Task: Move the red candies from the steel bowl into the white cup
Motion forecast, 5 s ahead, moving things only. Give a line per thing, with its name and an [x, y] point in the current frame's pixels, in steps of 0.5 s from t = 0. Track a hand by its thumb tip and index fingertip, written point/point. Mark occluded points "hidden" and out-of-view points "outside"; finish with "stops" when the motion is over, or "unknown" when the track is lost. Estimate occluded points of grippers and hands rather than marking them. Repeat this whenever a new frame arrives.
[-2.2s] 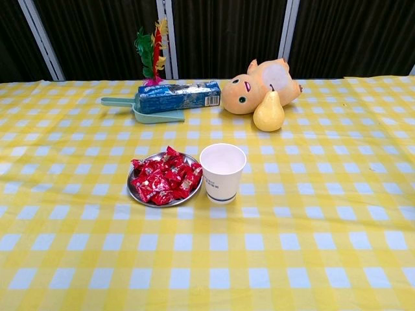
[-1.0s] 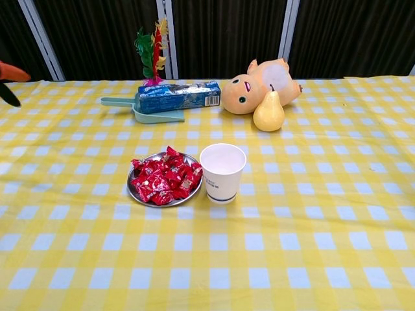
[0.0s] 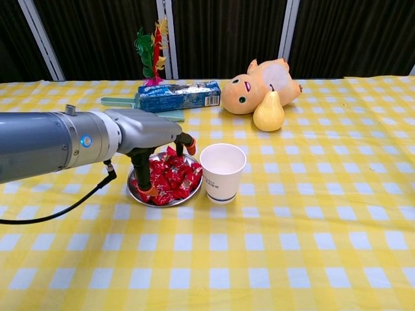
red wrapped candy: [172, 175] [172, 175] [170, 174] [167, 159] [168, 127] [200, 96] [231, 124] [232, 152] [226, 175] stops
red wrapped candy: [158, 182] [160, 183] [161, 183] [161, 169] [163, 139] [196, 111] [225, 138] [224, 157] hidden hidden hidden
red wrapped candy: [165, 171] [165, 171] [166, 179] [166, 183] [167, 179] stops
red wrapped candy: [141, 167] [141, 167] [128, 172] [116, 184] stops
red wrapped candy: [152, 168] [152, 168] [144, 172] stops
red wrapped candy: [141, 180] [141, 180] [133, 185] [137, 183] stops
robot hand with orange fingertips: [158, 194]/[193, 155] [152, 196]/[180, 163] [156, 191]/[172, 173] [159, 175]/[168, 157] [163, 146]/[170, 127] [195, 121]/[203, 97] [222, 148]/[231, 126] [220, 167]/[225, 151] [207, 160]/[218, 137] [170, 161]/[191, 124] [144, 184]/[168, 146]

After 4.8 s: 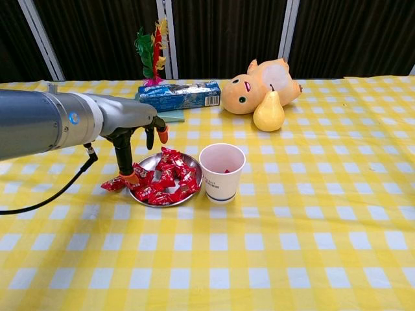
red wrapped candy: [170, 157] [170, 158] [168, 172] [171, 181] [171, 178] [168, 163] [188, 114] [235, 135] [235, 165] stops
red wrapped candy: [167, 179] [167, 179] [166, 183] [162, 184] [161, 181] [158, 165] [174, 116] [221, 135] [219, 169] stops
red wrapped candy: [160, 198] [160, 198] [161, 199] [163, 199] [174, 201] stops
red wrapped candy: [181, 192] [181, 192] [179, 194] [179, 193] [172, 193] stops
robot hand with orange fingertips: [139, 182]/[164, 143] [151, 188]/[173, 149] [157, 196]/[177, 165] [157, 198]/[171, 175] [160, 193]/[170, 178] [161, 176]/[166, 161] [181, 129]/[184, 111] [224, 148]/[227, 132] [227, 167]/[239, 144] [209, 146]/[224, 113] [172, 183]/[191, 152]

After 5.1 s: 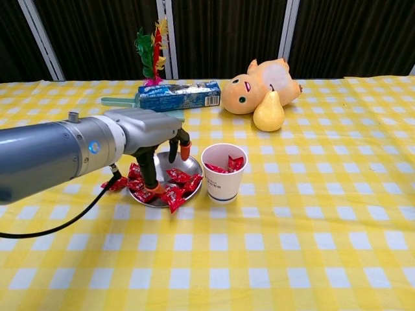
red wrapped candy: [178, 176] [178, 176] [175, 177] [173, 179] [180, 173] [172, 187] [160, 186] [156, 137] [206, 138] [219, 164] [222, 161]
red wrapped candy: [174, 201] [176, 203] [175, 201] [175, 201] [176, 201] [176, 202] [160, 203] stops
red wrapped candy: [147, 194] [146, 195] [145, 195] [145, 195] [145, 195] [144, 197] [125, 204] stops
robot hand with orange fingertips: [165, 190]/[185, 160] [171, 199]/[190, 170] [159, 201]/[176, 173] [161, 200]/[174, 177] [168, 196]/[186, 165] [164, 202]/[177, 182] [158, 196]/[164, 183] [158, 146]/[160, 133] [207, 149]/[211, 134] [208, 161]/[219, 141] [182, 157]/[200, 128]

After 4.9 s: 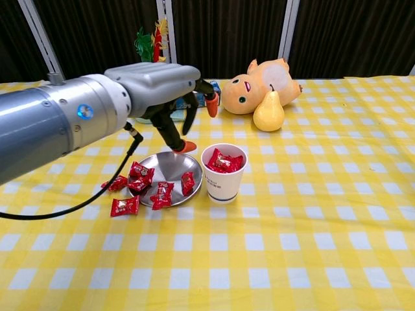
red wrapped candy: [160, 200] [160, 200] [160, 200] [158, 203] [158, 188] [180, 151] [233, 158] [230, 163] stops
robot hand with orange fingertips: [196, 147]/[213, 117] [126, 196]/[150, 171] [141, 210]/[165, 185] [154, 216]/[169, 197] [161, 198]/[165, 185] [184, 163]/[184, 149] [236, 165]/[240, 151] [213, 161]/[225, 140] [124, 174]/[140, 146] [105, 191]/[116, 168] [113, 192]/[120, 177]

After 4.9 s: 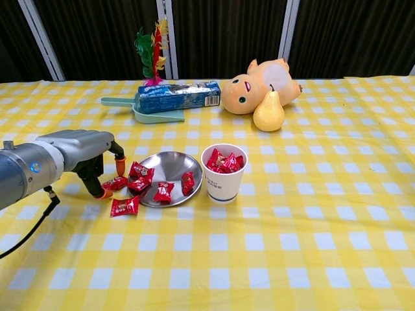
red wrapped candy: [115, 184] [112, 182] [125, 130] [211, 135] [220, 151] [218, 160] [214, 162] stops
robot hand with orange fingertips: [113, 194]/[121, 176] [112, 186]/[117, 180] [124, 134]/[131, 127] [211, 139]/[218, 132] [218, 160]/[224, 144] [207, 156]/[214, 132] [146, 174]/[158, 147] [99, 221]/[118, 191] [86, 233]/[109, 197] [94, 236]/[117, 201] [100, 239]/[123, 204]

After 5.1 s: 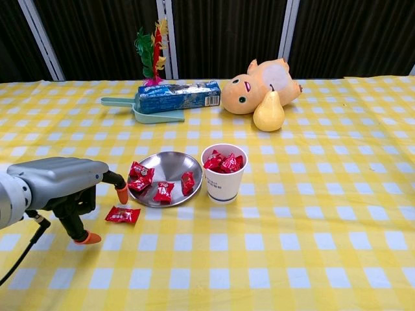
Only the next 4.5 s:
red wrapped candy: [123, 215] [121, 221] [120, 224] [112, 218] [150, 166] [203, 132] [232, 144] [229, 154] stops
robot hand with orange fingertips: [101, 239]/[124, 204] [112, 234]/[126, 213] [116, 237]/[128, 218] [113, 225]/[119, 216] [153, 173]/[158, 163] [204, 138]/[208, 128] [233, 149]/[236, 136] [215, 151]/[223, 126] [187, 112]/[198, 67] outside

